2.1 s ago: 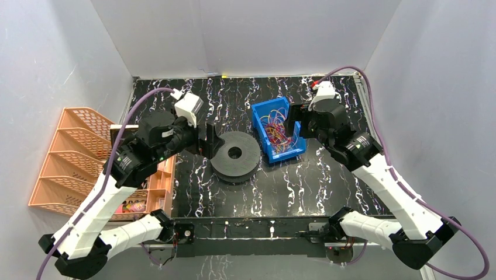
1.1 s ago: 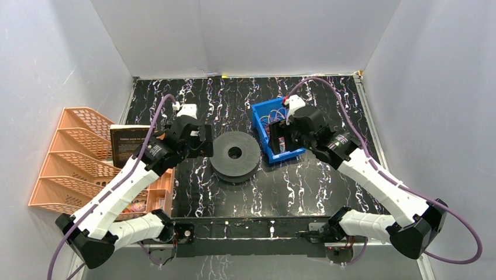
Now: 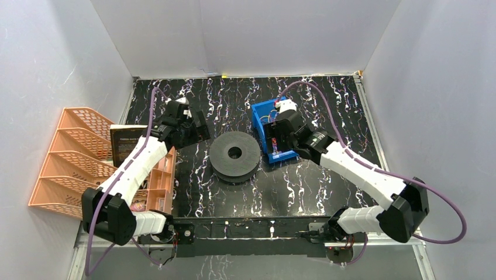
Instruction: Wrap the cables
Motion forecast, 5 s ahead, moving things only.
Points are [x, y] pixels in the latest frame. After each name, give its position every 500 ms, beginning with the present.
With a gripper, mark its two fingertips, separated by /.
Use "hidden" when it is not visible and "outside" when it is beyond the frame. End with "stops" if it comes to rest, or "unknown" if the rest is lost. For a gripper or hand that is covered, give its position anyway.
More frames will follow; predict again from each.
robot's left gripper: [191, 143]/[212, 136] [207, 149]/[227, 144] [211, 151]/[231, 147] stops
robot's right gripper: [268, 144]/[289, 139] [273, 125]/[288, 124] [275, 127]/[285, 126] [275, 127]/[282, 127] [274, 125]/[282, 124] [274, 125]/[278, 125] [272, 125]/[278, 125] [273, 126]/[276, 126] [275, 123]/[279, 122] [277, 123]/[287, 122] [278, 130]/[285, 129]

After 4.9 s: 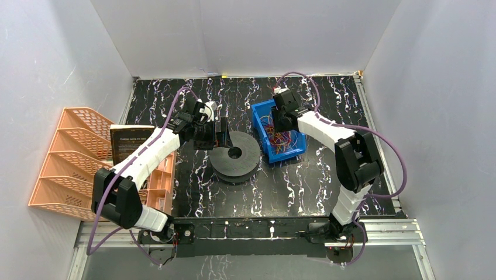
red cable: [277, 135] [277, 135] [278, 131] [281, 120] [283, 91] [277, 124] [269, 141] [260, 149] [268, 141] [272, 121] [277, 108]
robot's left gripper: [213, 148]/[232, 146] [213, 149]/[232, 147] [212, 149]/[231, 147] [212, 140]/[232, 140] [215, 137]/[234, 138] [223, 118]/[236, 127] [244, 118]/[251, 133] [263, 119]/[275, 134] [259, 122]/[276, 136] [249, 120]/[269, 131] [231, 119]/[254, 128]
robot's right gripper: [278, 129]/[285, 127] [282, 130]/[282, 130] [287, 117]/[287, 117] [294, 89]/[294, 89] [303, 53]/[303, 53] [298, 81]/[298, 81] [277, 123]/[277, 123] [268, 121]/[268, 121] [271, 107]/[271, 107] [299, 79]/[299, 79] [320, 65]/[320, 65]

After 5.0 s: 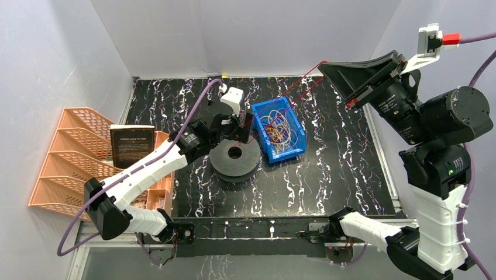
red cable: [277, 108] [286, 115] [275, 129] [291, 119] [358, 132] [312, 117] [294, 120] [284, 131] [276, 146] [282, 176] [282, 178]
robot's left gripper: [224, 119]/[248, 128] [224, 124]/[246, 135] [233, 129]/[254, 140] [194, 118]/[221, 121] [186, 124]/[213, 127] [187, 126]/[213, 131] [189, 133]/[215, 138] [207, 142]/[215, 144] [219, 147]/[220, 148] [225, 149]/[225, 150] [234, 156]/[234, 157]
robot's right gripper: [324, 62]/[324, 62] [343, 63]/[343, 63] [298, 77]/[298, 77] [354, 60]/[354, 60] [386, 58]/[386, 58] [357, 58]/[357, 58] [348, 60]/[348, 60] [333, 87]/[333, 87] [320, 105]/[321, 106] [285, 130]/[302, 126] [255, 153]/[261, 140]

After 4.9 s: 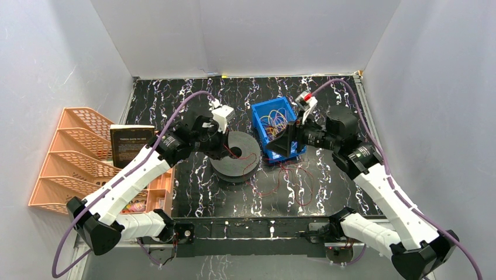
robot's left gripper: [230, 153]/[231, 153] [239, 161]/[239, 161] [242, 162]/[242, 162] [229, 150]/[245, 161] [220, 150]/[239, 161] [224, 155]/[240, 165] [239, 156]/[251, 157] [246, 158]/[251, 158] [250, 160]/[250, 160] [251, 156]/[251, 156] [249, 156]/[249, 156]
robot's right gripper: [265, 145]/[275, 136] [241, 168]/[245, 154] [236, 169]/[236, 169] [245, 165]/[245, 165] [261, 146]/[261, 146] [268, 157]/[268, 157] [254, 175]/[254, 175] [249, 173]/[249, 173] [253, 173]/[254, 169] [258, 181]/[264, 164] [262, 170]/[262, 170]

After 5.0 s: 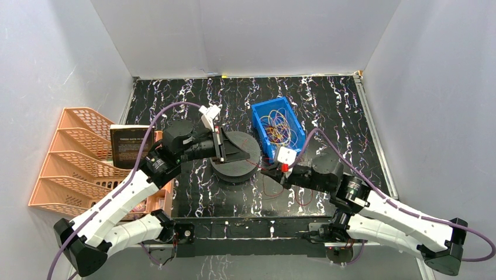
robot's left gripper: [249, 156]/[250, 156] [249, 165]/[249, 165] [243, 166]/[250, 165] [221, 156]/[237, 156] [212, 161]/[231, 166] [219, 169]/[238, 182] [230, 162]/[243, 180] [235, 158]/[244, 173] [238, 159]/[242, 165] [236, 151]/[237, 151] [233, 144]/[234, 144]
robot's right gripper: [260, 170]/[260, 170] [262, 172]/[262, 172] [258, 164]/[258, 164] [267, 160]/[267, 160] [283, 155]/[283, 155] [300, 149]/[300, 149] [300, 154]/[300, 154] [298, 153]/[298, 153] [298, 152]/[298, 152] [298, 153]/[298, 153] [293, 139]/[293, 139]

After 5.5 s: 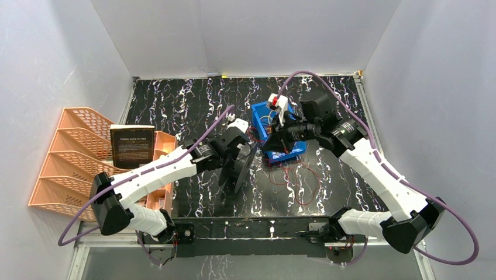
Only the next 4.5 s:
red cable: [291, 173] [291, 174] [291, 174] [291, 174] [290, 179] [286, 183] stops
dark gray spool: [237, 166] [239, 167] [241, 166] [244, 162] [246, 156] [247, 152] stops
robot's left gripper: [228, 159]/[229, 159] [230, 161]/[231, 162] [227, 158]/[236, 162] [222, 154]/[237, 162] [225, 149]/[241, 166] [242, 157]/[248, 182] [250, 178]/[250, 179] [256, 184]/[256, 184] [260, 186]/[260, 186] [261, 184]/[261, 185]
robot's right gripper: [262, 148]/[262, 148] [261, 155]/[261, 155] [257, 155]/[257, 155] [261, 154]/[261, 154] [261, 160]/[261, 160] [260, 178]/[260, 178] [259, 181]/[259, 181] [265, 175]/[265, 169] [266, 178]/[267, 171] [270, 176]/[270, 176]

